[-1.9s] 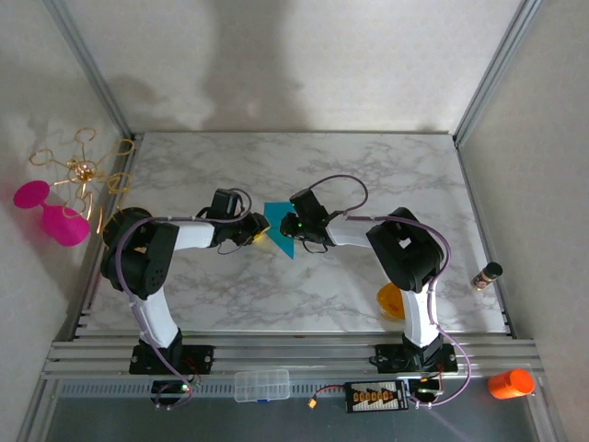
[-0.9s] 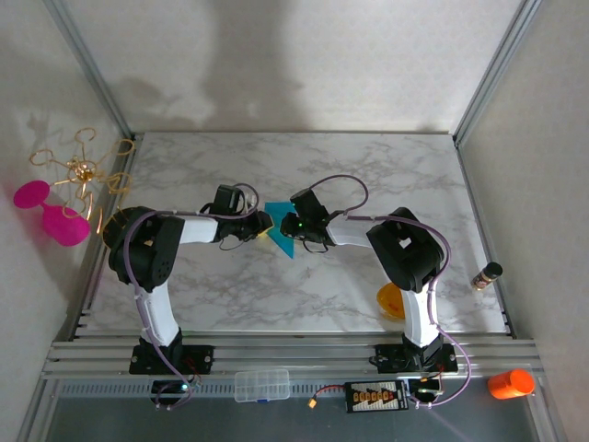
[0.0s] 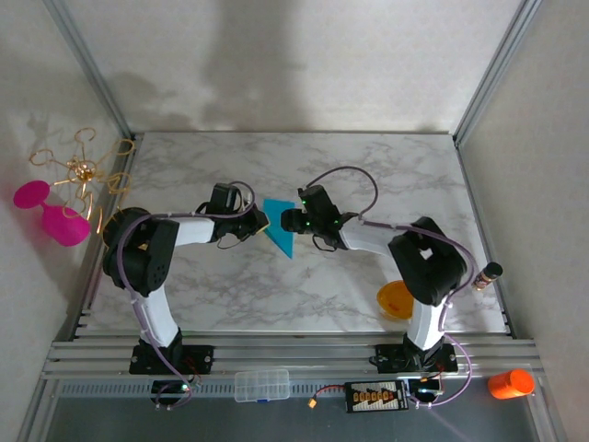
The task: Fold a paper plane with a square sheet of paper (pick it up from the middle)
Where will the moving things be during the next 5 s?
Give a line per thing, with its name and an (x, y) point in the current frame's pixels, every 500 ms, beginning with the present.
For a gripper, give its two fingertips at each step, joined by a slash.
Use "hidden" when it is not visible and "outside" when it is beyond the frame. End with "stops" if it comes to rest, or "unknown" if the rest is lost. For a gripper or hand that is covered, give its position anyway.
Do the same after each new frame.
teal folded paper: (279, 224) (275, 223) (270, 222) (266, 222) (264, 225) (262, 227) stops
robot's left gripper: (268, 223)/(268, 223) (268, 221)/(268, 220) (264, 221)/(264, 221) (264, 221)/(264, 220) (243, 219)/(247, 212) (253, 239)/(255, 235) (255, 238)/(257, 234) stops
robot's right gripper: (285, 219)/(300, 220) (285, 238)/(301, 229) (278, 245)/(287, 237) (277, 240)/(282, 236) (278, 240)/(279, 238) (277, 242)/(278, 241) (278, 242)/(279, 241) (278, 241)/(279, 241) (278, 243)/(278, 243) stops

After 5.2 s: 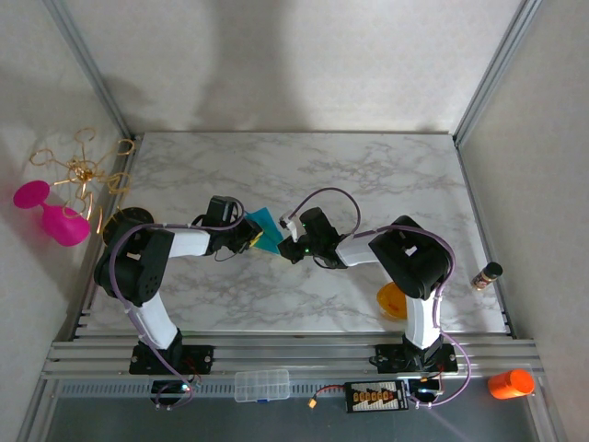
robot's right gripper: (279, 247)/(281, 245) (278, 248)/(278, 247) (275, 250)/(275, 250) stops

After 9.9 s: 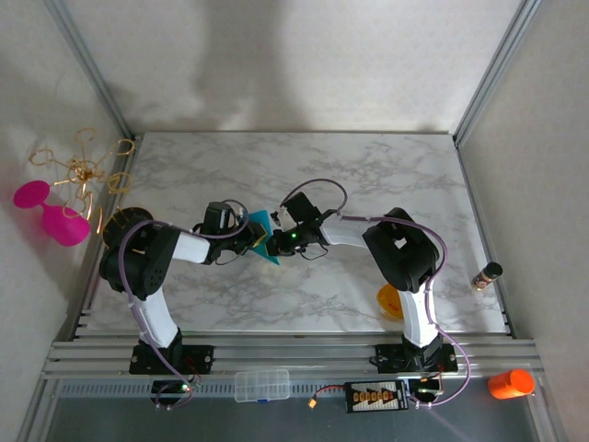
robot's right gripper: (268, 254)/(269, 254) (268, 255)/(269, 255) (268, 255)/(270, 255) (269, 257)/(270, 257) (273, 258)/(274, 258) (274, 259)/(275, 259) (275, 259)/(276, 259) (281, 264)/(283, 264) (281, 262)/(282, 262) (273, 254)/(274, 254) (277, 258)/(278, 258)

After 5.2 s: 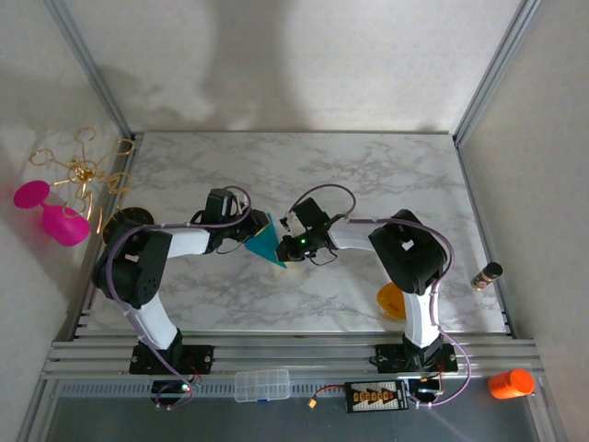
robot's left gripper: (267, 224)/(269, 222) (270, 226)/(272, 225) (271, 230)/(273, 228) (272, 231)/(274, 229) (272, 231)/(274, 229) (272, 228)/(274, 226) (274, 232)/(275, 230) stops
robot's right gripper: (279, 259)/(280, 259) (286, 263)/(287, 263) (287, 264)/(288, 264) (287, 263)/(288, 263) (278, 248)/(278, 248) (281, 251)/(281, 251) (281, 251)/(281, 251) (278, 249)/(278, 249) (279, 253)/(279, 253) (290, 265)/(290, 265) (295, 269)/(296, 269)

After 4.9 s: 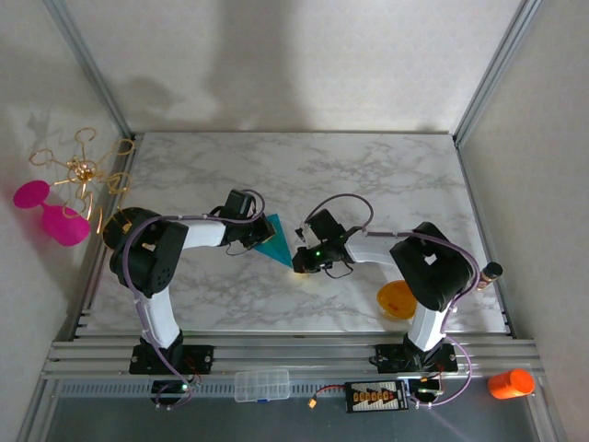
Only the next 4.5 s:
robot's left gripper: (272, 235)/(273, 234) (272, 234)/(274, 234) (273, 234)/(276, 232) (274, 236)/(276, 235) (252, 217)/(255, 216) (237, 197)/(241, 195) (266, 220)/(271, 216) (270, 226)/(272, 225) stops
robot's right gripper: (294, 269)/(295, 269) (280, 245)/(281, 245) (284, 254)/(285, 254) (285, 254)/(286, 254) (286, 255)/(287, 255) (286, 254)/(286, 254) (286, 254)/(286, 254) (286, 253)/(286, 253) (282, 247)/(283, 247) (277, 246)/(278, 246)

